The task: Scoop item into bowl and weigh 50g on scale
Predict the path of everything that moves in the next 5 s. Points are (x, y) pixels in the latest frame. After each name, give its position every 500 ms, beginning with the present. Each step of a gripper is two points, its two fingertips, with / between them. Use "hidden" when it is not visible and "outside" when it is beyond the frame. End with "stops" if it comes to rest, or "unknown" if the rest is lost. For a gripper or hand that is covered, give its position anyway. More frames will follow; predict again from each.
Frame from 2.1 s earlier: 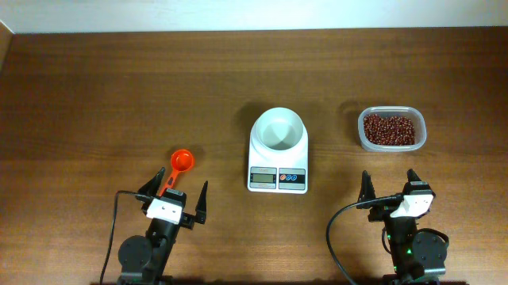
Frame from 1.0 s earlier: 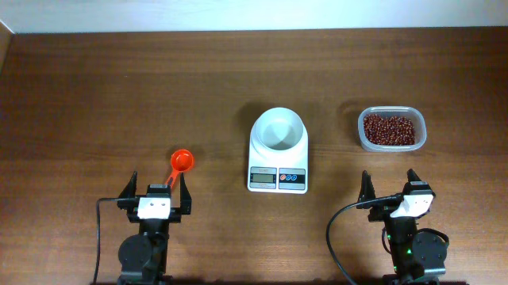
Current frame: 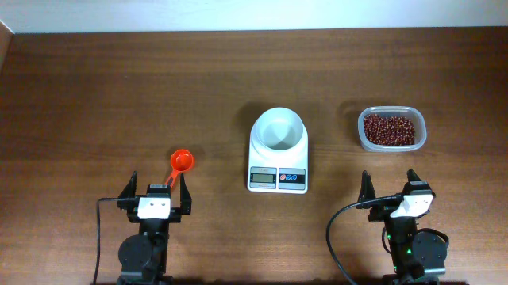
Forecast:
orange measuring scoop: (178, 170) (178, 170) (178, 170) (178, 170) (178, 170) (178, 170) (178, 170) (180, 169) (182, 167) (183, 153) (185, 129)
robot's left gripper: (137, 172)/(181, 174) (137, 172)/(181, 173) (125, 165)/(173, 168) (136, 128)/(179, 138) (143, 133)/(180, 143) (152, 142)/(186, 150) (154, 143)/(187, 154) (162, 149)/(185, 157) (173, 154)/(176, 155) (174, 149)/(174, 149) (165, 125)/(165, 125)

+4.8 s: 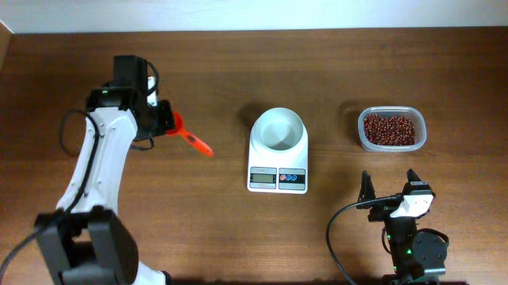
orange measuring scoop: (183, 132) (187, 124) (194, 123) (232, 113) (261, 109) (284, 112) (289, 115) (292, 113) (309, 111) (343, 109) (363, 109)
robot's left gripper: (163, 127)/(163, 127) (166, 125)/(166, 125) (167, 124)/(167, 124) (215, 108)/(215, 108) (247, 111)/(247, 111) (262, 118)/(262, 118) (269, 121)/(269, 121) (253, 134)/(283, 106) (228, 114)/(268, 103) (222, 141)/(222, 141) (221, 142)/(221, 142)
robot's right gripper: (366, 172)/(408, 171) (366, 172)/(408, 171) (366, 178)/(407, 177) (310, 131)/(329, 131) (291, 125)/(300, 123) (293, 120)/(298, 119) (295, 120)/(297, 120) (296, 119)/(297, 119) (315, 117)/(316, 117) (362, 114)/(362, 114) (362, 117)/(362, 117)

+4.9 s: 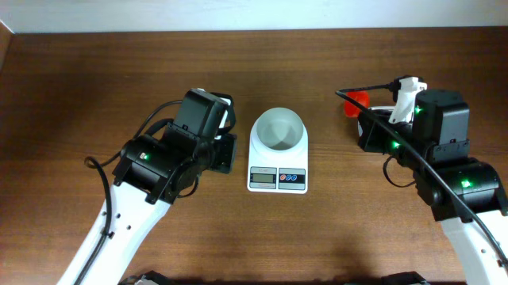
orange measuring scoop: (363, 109) (363, 110) (370, 108) (377, 106) (379, 105) (379, 105) (380, 106) stops
robot's left gripper: (221, 143)/(221, 143) (259, 155)/(259, 155) (283, 164)/(283, 164) (288, 172)/(288, 172) (288, 180)/(288, 180) (285, 176)/(285, 176) stops
robot's right gripper: (362, 117)/(362, 117) (362, 118)/(362, 118) (369, 116)/(369, 116) (379, 114)/(380, 114) stops

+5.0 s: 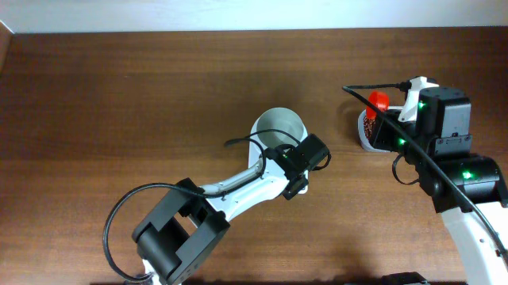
orange measuring scoop: (381, 109) (382, 109) (382, 107) (383, 105) (383, 102) (383, 99) (381, 109) (399, 119) (411, 125) (409, 126) (407, 125)
robot's left gripper: (283, 175)/(283, 175) (284, 176)/(284, 176) (285, 175)/(285, 175) (291, 168)/(291, 168) (290, 169)/(290, 169) (290, 174)/(290, 174) (277, 146)/(280, 148) (187, 122)/(228, 128) (180, 127)/(219, 133) (190, 148)/(227, 173) (224, 147)/(255, 175)
robot's right gripper: (380, 118)/(380, 118) (380, 118)/(380, 118) (380, 116)/(380, 116) (380, 114)/(381, 114) (381, 110)/(381, 110) (381, 105)/(382, 105) (378, 120)/(379, 120) (386, 129)/(386, 129) (411, 134)/(411, 134) (406, 128)/(406, 128) (405, 127)/(405, 127)

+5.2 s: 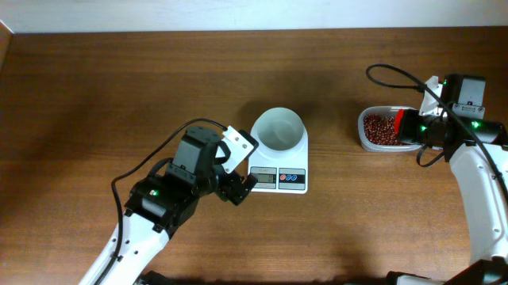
orange measuring scoop: (406, 124) (399, 126) (396, 127) (393, 129) (394, 130) (395, 129) (397, 129) (401, 124) (375, 120) (330, 120) (297, 121)
robot's right gripper: (405, 127)/(405, 127) (400, 129)/(400, 129) (396, 135)/(396, 135) (383, 135)/(384, 135) (390, 136)/(390, 136) (399, 136)/(399, 136) (397, 132)/(397, 132) (410, 131)/(410, 131) (404, 124)/(404, 124) (338, 125)/(338, 125) (306, 124)/(306, 124)

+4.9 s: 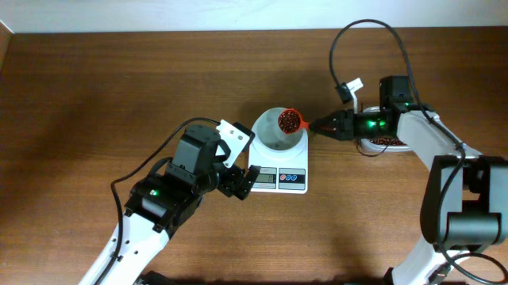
orange measuring scoop: (298, 123) (291, 112) (290, 111) (290, 108) (330, 74) (383, 109) (385, 117) (386, 125) (387, 133) (391, 130) (387, 128)
robot's right gripper: (310, 127)/(310, 127) (302, 117)/(302, 117) (302, 117)/(302, 117) (302, 113)/(302, 113) (338, 84)/(338, 84) (386, 116)/(386, 116) (417, 135)/(417, 135) (394, 142)/(394, 142) (383, 137)/(383, 137) (391, 135)/(392, 135) (388, 133)/(388, 133)

